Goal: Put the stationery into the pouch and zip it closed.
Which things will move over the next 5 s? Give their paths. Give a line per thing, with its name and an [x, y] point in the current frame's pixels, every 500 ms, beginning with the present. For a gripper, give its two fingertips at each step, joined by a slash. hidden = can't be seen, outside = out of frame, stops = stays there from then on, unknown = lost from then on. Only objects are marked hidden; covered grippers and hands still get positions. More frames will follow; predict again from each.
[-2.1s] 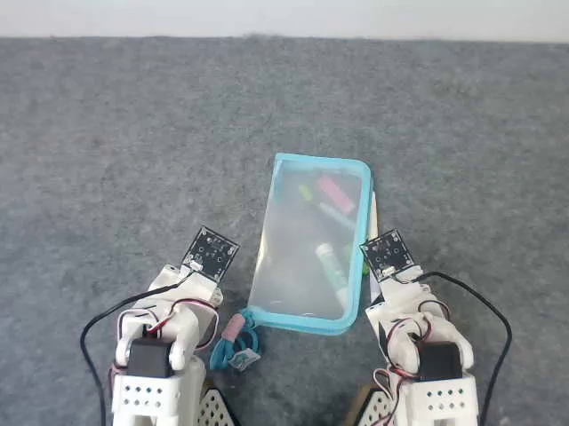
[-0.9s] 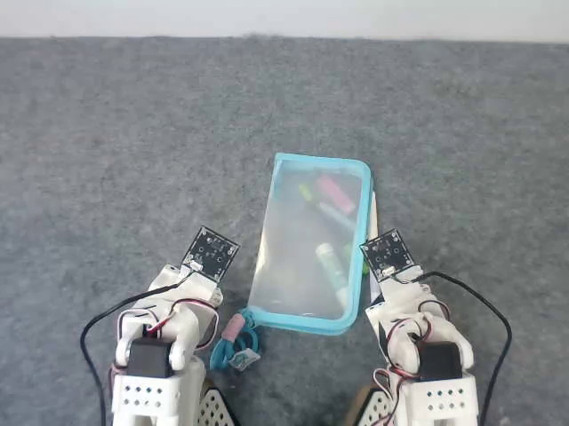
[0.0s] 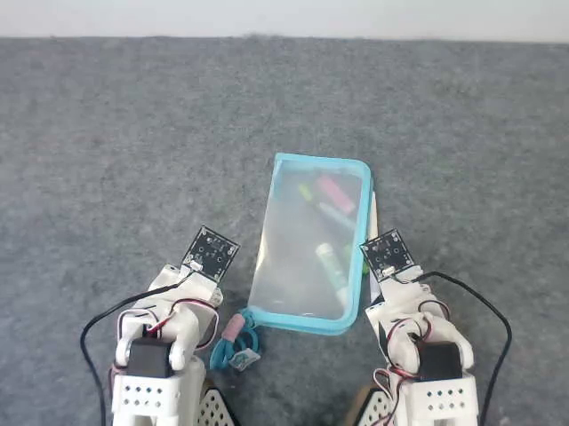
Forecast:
right gripper: [384, 304]/[392, 301] [384, 304]/[392, 301] [381, 297]/[389, 294] [380, 291]/[388, 288] [380, 290]/[388, 287] [380, 290]/[388, 287] [380, 290]/[388, 287] [380, 290]/[388, 287] [382, 293]/[390, 289] [394, 301]/[401, 297] [397, 289]/[404, 284]

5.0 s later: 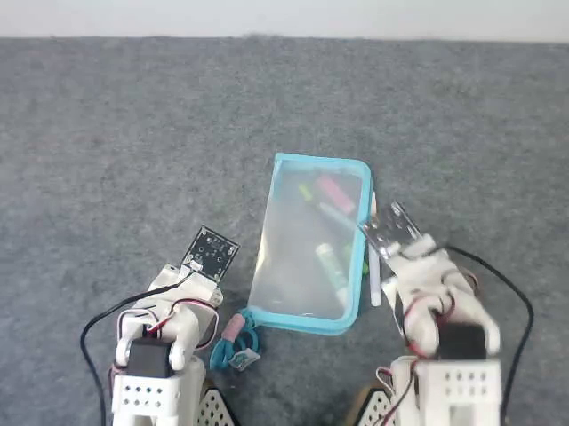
translucent blue-trimmed zipper pouch: [310, 243] [310, 243] [305, 233] [315, 195] [340, 161] stops
cream and white pen: [373, 248] [373, 248] [373, 248] [373, 248] hidden hidden hidden [385, 246] stops
left gripper: [191, 295]/[199, 298] [191, 295]/[199, 298] [191, 295]/[199, 298] [191, 295]/[199, 298] [187, 295]/[195, 298] [177, 295]/[185, 297] [166, 295]/[175, 297] [158, 295]/[167, 297] stops
right gripper: [397, 289]/[404, 284] [332, 297]/[338, 289] [327, 302]/[332, 295] [323, 262]/[329, 256] [317, 230]/[325, 226] [294, 237]/[304, 233] [271, 244]/[283, 241] [255, 247]/[272, 245] [259, 245]/[280, 244] [279, 241]/[293, 238] [299, 237]/[306, 233]

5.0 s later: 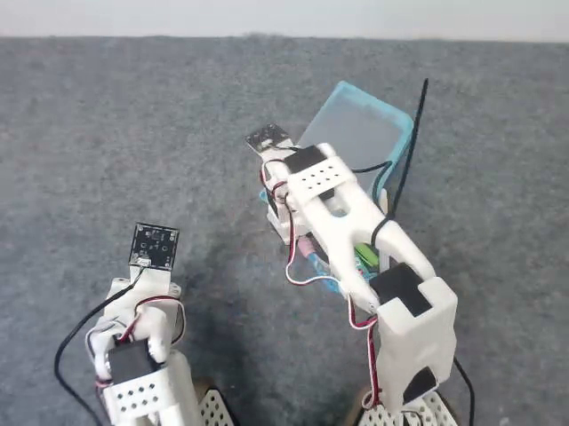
translucent blue-trimmed zipper pouch: [339, 158] [343, 166] [351, 174] [353, 177] [351, 177] [352, 177] [353, 179] [349, 189] [352, 185] stops
left gripper: [155, 296]/[164, 297] [155, 296]/[164, 297] [153, 291]/[163, 292] [154, 253]/[169, 256] [183, 196]/[220, 204] [194, 198]/[243, 207] [205, 204]/[255, 216] [233, 210]/[288, 228] [235, 214]/[286, 237] [234, 215]/[285, 239] [227, 218]/[287, 235]
right gripper: [299, 237]/[306, 233] [307, 236]/[314, 232] [316, 245]/[322, 239] [318, 247]/[324, 241] [316, 242]/[322, 237] [314, 240]/[320, 235] [305, 237]/[312, 232] [300, 253]/[307, 248] [306, 244]/[313, 239] stops

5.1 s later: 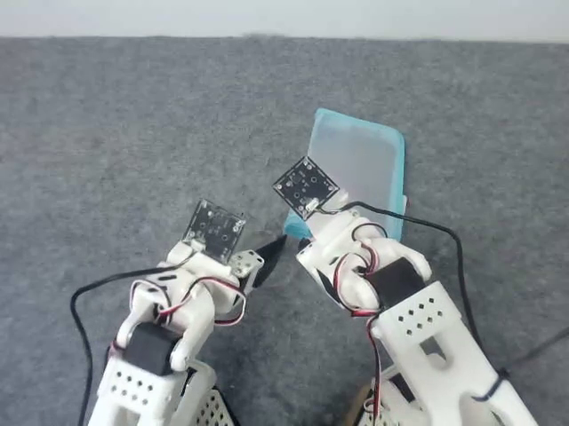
translucent blue-trimmed zipper pouch: [349, 184] [349, 182] [346, 188] [342, 193] [339, 198] [339, 203] [341, 209] [322, 200] [275, 181] [253, 176] [244, 175]
left gripper: [226, 219]/[287, 234] [232, 216]/[287, 242] [232, 214]/[291, 242] [231, 213]/[295, 242] [239, 202]/[283, 241] [240, 200]/[280, 238] [244, 198]/[274, 231] [239, 198]/[255, 217] [210, 191]/[219, 200] [190, 192]/[199, 199] [183, 191]/[190, 198]
right gripper: [305, 243]/[312, 238] [303, 240]/[310, 234] [300, 246]/[307, 241] [297, 253]/[304, 248] [292, 266]/[298, 260] [288, 275]/[294, 268] [283, 292]/[287, 285] [292, 281]/[297, 275] [321, 248]/[328, 242] [350, 230]/[361, 223] [367, 241]/[388, 233]

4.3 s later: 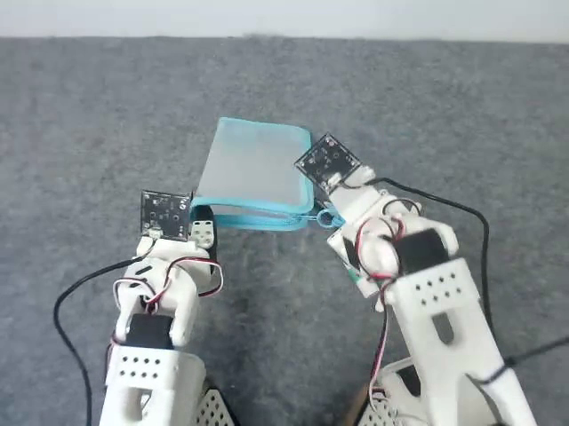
translucent blue-trimmed zipper pouch: [256, 176] [248, 175] [239, 175] [237, 175] [237, 175] [237, 175] [238, 174] [239, 174] [240, 173] [243, 173] [247, 172]
cream and white pen: [398, 256] [398, 256] [398, 256] [397, 256] [386, 257] [396, 241] [361, 252] [326, 262] [298, 270] stops
left gripper: [193, 192]/[202, 199] [186, 191]/[194, 198] [178, 191]/[186, 198] [177, 191]/[184, 198] [177, 191]/[184, 198] [177, 191]/[184, 198] [178, 190]/[185, 198] [178, 190]/[186, 197] [180, 190]/[188, 197] [184, 189]/[192, 197] [188, 189]/[197, 196]
right gripper: [343, 225]/[350, 219] [360, 237]/[377, 229] [377, 248]/[404, 239] [379, 259]/[413, 252] [381, 264]/[393, 262] [392, 250]/[403, 248] [361, 262]/[370, 257] [330, 273]/[338, 266] [305, 282]/[312, 273] stops

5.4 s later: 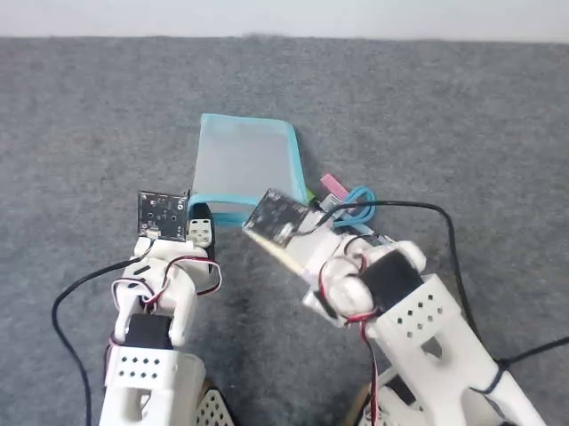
translucent blue-trimmed zipper pouch: [248, 172] [248, 172] [248, 172] [247, 170] [242, 167] [239, 166] [238, 166] [237, 166] [237, 165] [241, 165] [244, 164]
cream and white pen: [300, 270] [300, 251] [288, 222] [271, 206] [263, 199] [260, 195] [260, 194] [260, 194] [260, 191] [255, 190] [252, 191]
left gripper: [189, 189]/[199, 196] [189, 189]/[199, 196] [191, 191]/[201, 198] [200, 193]/[210, 199] stops
right gripper: [307, 282]/[314, 273] [306, 263]/[313, 254] [293, 233]/[300, 224] [275, 217]/[282, 209] [267, 209]/[274, 201] [265, 206]/[272, 198] [265, 205]/[272, 197] [264, 204]/[272, 196] [264, 203]/[275, 192] [259, 202]/[276, 183] [255, 203]/[276, 179]

